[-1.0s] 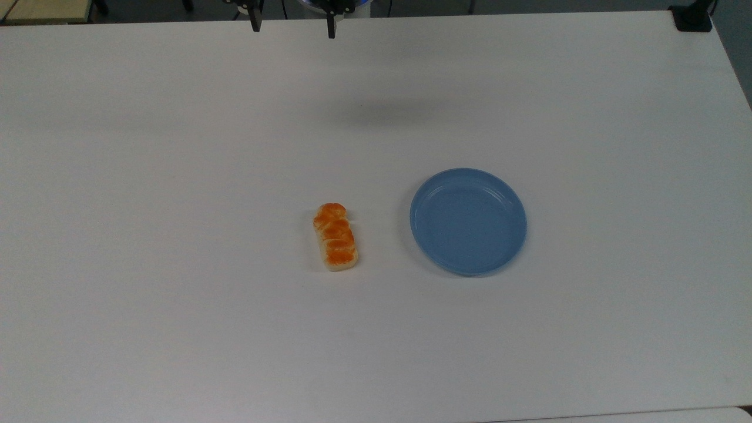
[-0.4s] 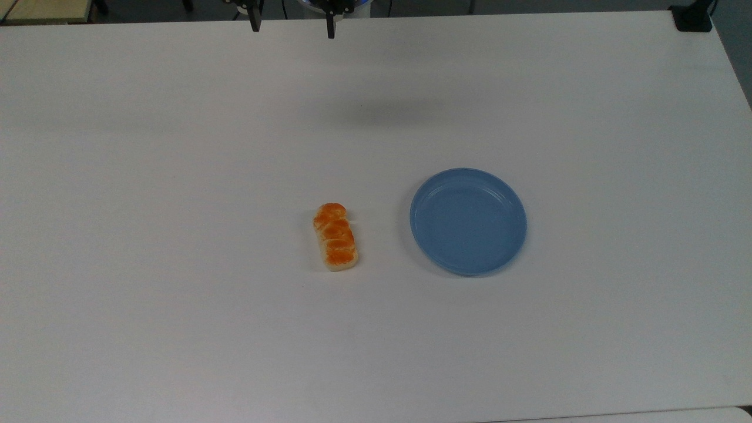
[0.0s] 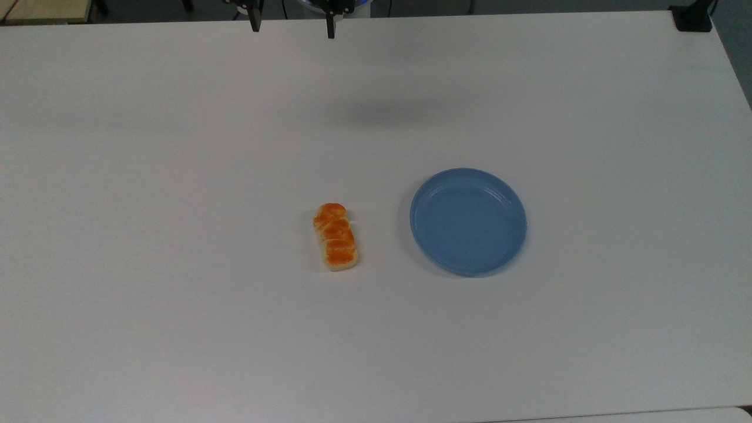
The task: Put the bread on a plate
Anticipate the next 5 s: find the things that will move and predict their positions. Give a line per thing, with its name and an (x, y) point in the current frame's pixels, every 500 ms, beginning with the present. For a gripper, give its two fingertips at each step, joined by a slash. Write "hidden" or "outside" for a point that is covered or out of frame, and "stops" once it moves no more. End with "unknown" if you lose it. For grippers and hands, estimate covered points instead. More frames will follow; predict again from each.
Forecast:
black two-finger gripper: (256, 31)/(331, 38) (256, 31)/(331, 38) (254, 34)/(330, 39) (252, 61)/(327, 67) (250, 116)/(321, 122) (264, 178)/(329, 181) (305, 220)/(364, 221) (316, 238)/(362, 238) (310, 241)/(364, 241) (315, 242)/(359, 243) (318, 239)/(357, 242)

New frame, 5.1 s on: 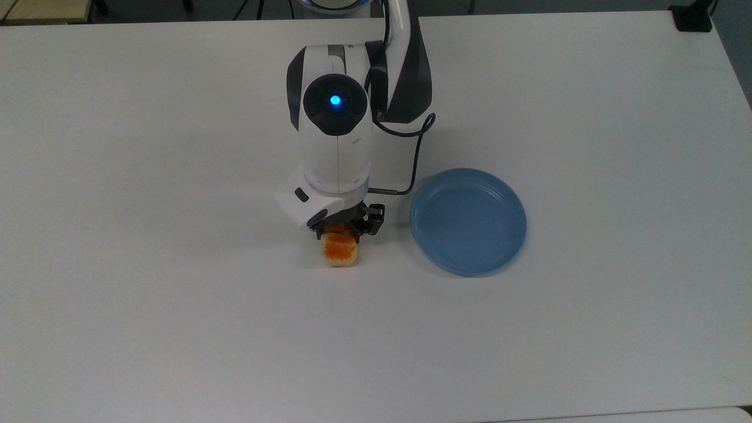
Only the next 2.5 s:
golden bread roll: (338, 233) (396, 218) (464, 220) (469, 228) stops
black two-finger gripper: (318, 239)/(357, 242) (375, 224)/(415, 227) (442, 224)/(483, 226) (442, 225)/(495, 228) (408, 193)/(469, 199) (254, 69)/(331, 77)

